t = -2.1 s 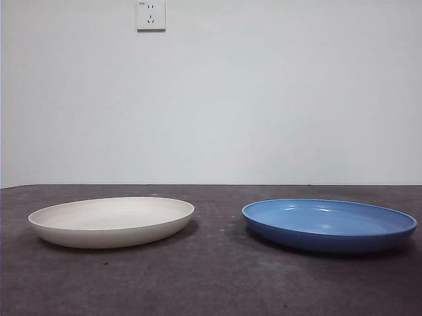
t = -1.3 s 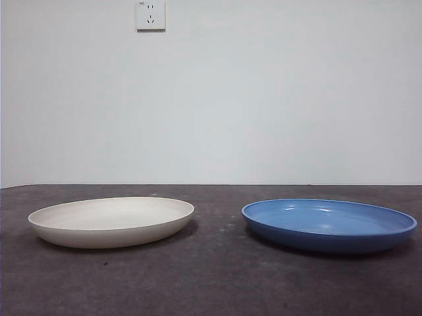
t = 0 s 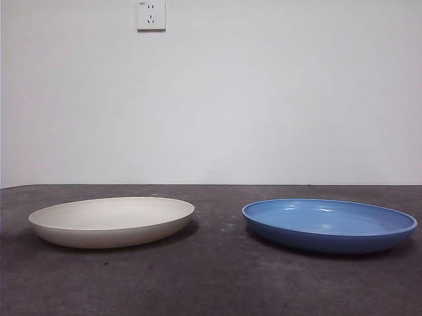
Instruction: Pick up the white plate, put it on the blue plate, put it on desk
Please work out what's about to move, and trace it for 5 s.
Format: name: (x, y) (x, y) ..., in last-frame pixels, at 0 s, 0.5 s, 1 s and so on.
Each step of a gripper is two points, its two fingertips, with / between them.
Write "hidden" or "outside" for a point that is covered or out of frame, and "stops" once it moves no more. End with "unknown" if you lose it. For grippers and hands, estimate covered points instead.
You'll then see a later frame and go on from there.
white plate: (111, 223) (111, 223) (111, 223) (111, 223) (111, 223) (111, 223) (111, 223) (111, 223) (110, 223) (111, 218) (142, 183)
left gripper: outside outside (0, 49)/(20, 25) (1, 85)/(51, 65) (13, 150)/(68, 134) (23, 196)/(79, 182) (26, 219)/(82, 206) (35, 220)/(70, 215) (37, 223)/(52, 221) (47, 213)/(52, 212) (75, 171)/(80, 171)

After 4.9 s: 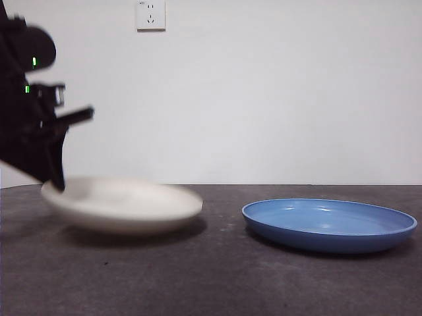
white plate: (122, 205) (191, 127) (269, 117) (313, 174) (326, 209) (325, 213) stops
left gripper: (57, 190)/(62, 190) (122, 123)/(127, 121) (197, 117)/(201, 115) (237, 167)/(241, 166) (243, 186)/(251, 183) (230, 125)/(259, 113) (156, 27)/(187, 8) (100, 12)/(131, 0) (90, 5)/(121, 0) stops
right gripper: outside outside outside outside outside outside outside outside outside (394, 114)/(421, 128) (379, 164)/(421, 177)

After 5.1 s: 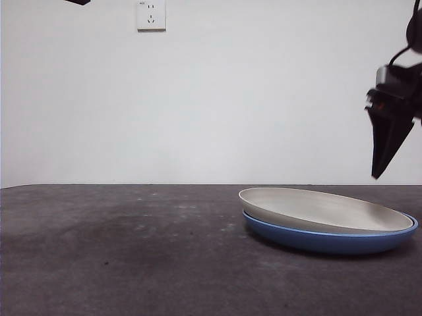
white plate: (326, 214) (326, 214) (326, 214) (326, 215) (322, 202) (290, 178) (241, 149) (210, 186) (208, 209) stops
blue plate: (330, 227) (330, 227) (330, 227) (330, 227) (327, 213) (295, 188) (244, 160) (213, 196) (211, 219) stops
right gripper: (375, 178)/(421, 190) (372, 207)/(410, 214) (382, 220)/(400, 221) (390, 223)/(397, 223) (386, 198)/(392, 199) (355, 170)/(361, 171) (307, 148)/(312, 149) (278, 182)/(283, 184) (276, 207)/(280, 208) (271, 205)/(284, 211) (269, 168)/(298, 181)

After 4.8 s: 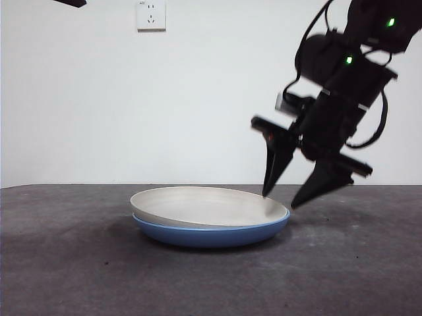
right gripper: (264, 196)/(293, 208) (278, 120)/(307, 133) (311, 39)/(341, 60) (324, 4)/(354, 22) (326, 0)/(356, 19) (318, 0)/(347, 2) outside outside outside outside outside

